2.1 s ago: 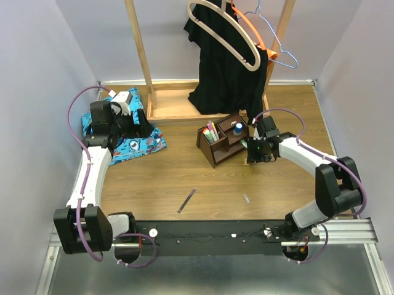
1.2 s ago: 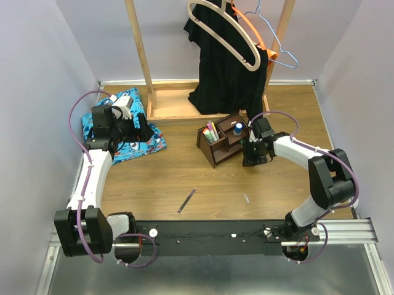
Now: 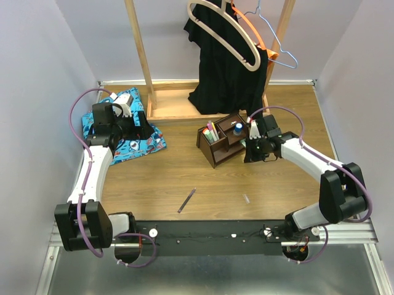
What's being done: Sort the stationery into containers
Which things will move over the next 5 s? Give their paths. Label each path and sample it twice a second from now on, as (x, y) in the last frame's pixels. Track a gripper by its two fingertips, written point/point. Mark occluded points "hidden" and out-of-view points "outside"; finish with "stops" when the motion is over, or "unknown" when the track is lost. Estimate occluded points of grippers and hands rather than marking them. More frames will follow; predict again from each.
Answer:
robot's left gripper: (136, 129)/(153, 130) (136, 128)/(153, 129) (136, 128)/(153, 129) (136, 128)/(153, 129) (136, 128)/(153, 129) (136, 129)/(154, 130) (168, 158)/(181, 164) (179, 181)/(190, 188) (186, 191)/(193, 197) (185, 199)/(188, 202) (186, 202)/(187, 202)
robot's right gripper: (245, 161)/(247, 160) (241, 152)/(242, 152) (238, 149)/(239, 148) (235, 147)/(236, 146) (235, 146)/(237, 146) (237, 149)/(242, 147) (246, 151)/(251, 147) (254, 137)/(261, 131) (252, 128)/(260, 122) stops

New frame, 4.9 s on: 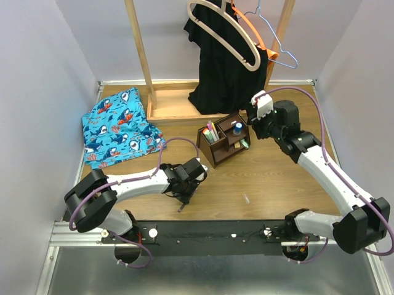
purple pen: (187, 200) (188, 201) (189, 200) (196, 185) (203, 143) (205, 130) (206, 122) stops
robot's left gripper: (186, 202)/(187, 202) (188, 203)/(188, 203) (189, 202)/(189, 202) (197, 189)/(197, 189) (199, 141)/(199, 141) (205, 132)/(205, 132) (206, 125)/(206, 125) (208, 126)/(208, 126) (209, 126)/(210, 126) (209, 129)/(210, 129) (208, 129)/(211, 129)
robot's right gripper: (253, 126)/(260, 121) (257, 146)/(264, 137) (253, 162)/(257, 152) (235, 157)/(241, 152) (222, 138)/(226, 135) (215, 123)/(219, 121) (211, 122)/(214, 119) (206, 120)/(208, 118) (206, 118)/(206, 118) stops

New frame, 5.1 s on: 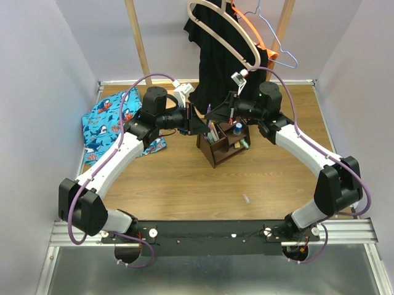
purple pen: (208, 122) (207, 120) (208, 120) (209, 126) (191, 124) (184, 124) (180, 126) (181, 124) (180, 121) (179, 119) (179, 118)
clear pen cap: (246, 199) (246, 199) (246, 199) (246, 199) (246, 199) (246, 199) (246, 199) hidden hidden hidden (255, 183)
robot's left gripper: (209, 129)/(211, 129) (209, 128)/(210, 129) (210, 128)/(210, 128) (208, 133)/(208, 133) (190, 129)/(190, 129) (183, 129)/(183, 129) (182, 132)/(182, 132) (182, 128)/(182, 128) (181, 127)/(181, 127) (180, 125)/(180, 125) (180, 124)/(180, 124)
robot's right gripper: (205, 116)/(205, 116) (205, 115)/(205, 115) (205, 115)/(205, 115) (213, 127)/(219, 121) (238, 168)/(242, 160) (235, 167)/(242, 165) (242, 187)/(244, 187) (239, 198)/(239, 198) (247, 201)/(247, 201) (251, 192)/(251, 192) (259, 185)/(259, 185)

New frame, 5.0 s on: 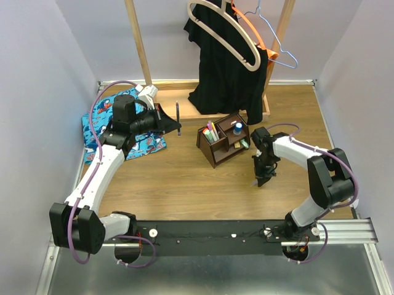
purple pen: (179, 118) (177, 119) (177, 119) (176, 119) (175, 120) (177, 123) (183, 128) (195, 134) (201, 137) (203, 131) (202, 129)
clear pen cap: (255, 183) (252, 181) (252, 181) (252, 181) (252, 181) (252, 175) (249, 158) (236, 120) (221, 96) (213, 100) (212, 106)
robot's left gripper: (180, 124)/(180, 124) (178, 125)/(178, 125) (178, 124)/(178, 124) (178, 125)/(178, 125) (178, 126)/(178, 126) (177, 127)/(177, 127) (186, 135)/(186, 135) (196, 144)/(196, 144) (201, 145)/(201, 145) (204, 137)/(204, 137) (201, 136)/(201, 136)
robot's right gripper: (259, 185)/(259, 185) (255, 170)/(255, 170) (253, 170)/(261, 172) (251, 176)/(258, 178) (250, 178)/(256, 180) (251, 182)/(253, 183) (248, 152)/(250, 152) (234, 110)/(235, 110) (220, 92)/(221, 92) (211, 101)/(211, 100) (211, 107)/(211, 107)

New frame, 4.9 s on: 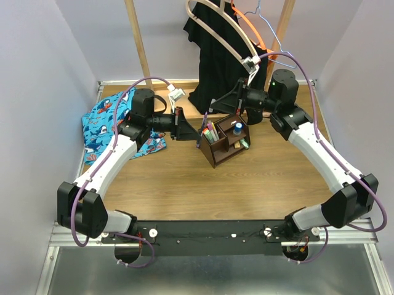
clear pen cap: (212, 106) (211, 108) (207, 109) (207, 103) (206, 103) (203, 105) (204, 103) (205, 104) (206, 106) (206, 108) (205, 110)
robot's right gripper: (211, 105)/(211, 105) (210, 108)/(211, 108) (205, 109)/(206, 109) (206, 103)/(207, 102) (205, 103)/(206, 102) (202, 105)/(202, 105) (203, 102)/(203, 101) (204, 103)/(205, 102) (205, 106)/(206, 105) stops

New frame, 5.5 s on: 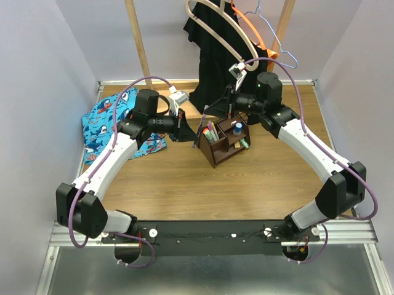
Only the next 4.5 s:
purple pen: (199, 129) (197, 130) (199, 127) (199, 122) (201, 122) (201, 124) (194, 109) (196, 102) (197, 100) (199, 101)
clear pen cap: (205, 111) (204, 116) (206, 113) (206, 107) (209, 107) (213, 111) (201, 93) (201, 85) stops
robot's left gripper: (198, 136)/(198, 136) (193, 137)/(193, 137) (197, 135)/(197, 135) (198, 130)/(198, 130) (198, 130)/(198, 130) (197, 132)/(197, 132) (192, 117)/(192, 117) (194, 109)/(194, 109) (196, 108)/(196, 108) (198, 110)/(198, 110)
robot's right gripper: (204, 112)/(204, 112) (204, 117)/(204, 117) (206, 114)/(207, 113) (205, 109)/(206, 109) (208, 110)/(211, 108) (209, 117)/(214, 114) (207, 112)/(213, 109) (201, 106)/(207, 103) (198, 94)/(203, 90) (198, 92)/(199, 91)

